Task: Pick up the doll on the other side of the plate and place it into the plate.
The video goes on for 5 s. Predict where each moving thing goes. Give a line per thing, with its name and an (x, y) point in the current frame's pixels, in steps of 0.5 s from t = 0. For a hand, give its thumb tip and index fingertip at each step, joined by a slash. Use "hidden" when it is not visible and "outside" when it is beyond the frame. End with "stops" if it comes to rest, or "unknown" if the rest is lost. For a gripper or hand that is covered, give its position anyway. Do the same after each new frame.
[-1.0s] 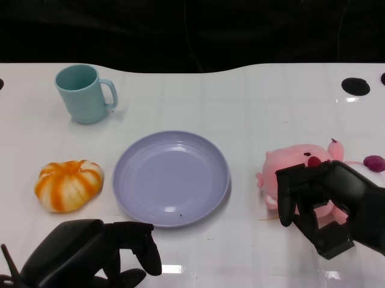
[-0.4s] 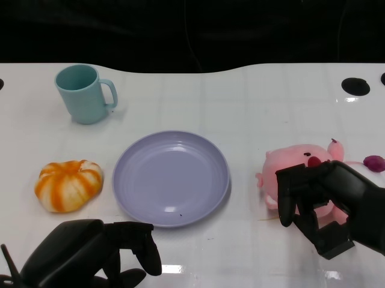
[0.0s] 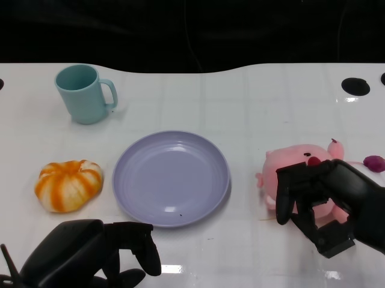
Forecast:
pink plush doll: (334, 182) (334, 182) (334, 182) (334, 182) (333, 183) (326, 181) (312, 175) (309, 174) (293, 157) (244, 137) (197, 136)
left robot hand: (144, 273)/(156, 275) (143, 274)/(155, 275) (145, 272)/(158, 274) (145, 271)/(158, 273) (146, 271)/(159, 273) (147, 271)/(160, 273) (147, 270)/(160, 272) (148, 270)/(161, 272) (149, 269)/(161, 272) (154, 272)/(166, 276) (159, 272)/(171, 276)
right robot hand: (292, 215)/(282, 224) (278, 208)/(251, 166) (310, 200)/(284, 121) (319, 185)/(293, 126) (309, 184)/(289, 134) (289, 184)/(279, 139) (274, 168)/(268, 139) (273, 167)/(269, 140) (265, 151)/(260, 117) (216, 138)/(207, 100) (168, 142)/(153, 104)

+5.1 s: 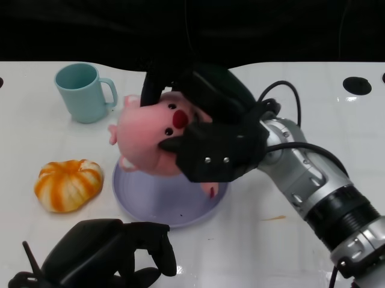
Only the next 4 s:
pink plush doll: (188, 138) (177, 153) (178, 161) stops
left robot hand: (159, 271)/(172, 275) (161, 271)/(174, 275) (161, 271)/(174, 276) (160, 270)/(173, 275) (160, 269)/(172, 273) (158, 268)/(171, 272) (154, 267)/(167, 272) (147, 270)/(159, 273) (143, 272)/(155, 275)
right robot hand: (159, 145)/(142, 108) (150, 164)/(123, 112) (156, 158)/(127, 91) (189, 162)/(156, 88) (233, 183)/(199, 110) (269, 203)/(240, 162) (292, 213)/(274, 211) (302, 220)/(294, 230) (298, 226)/(291, 235)

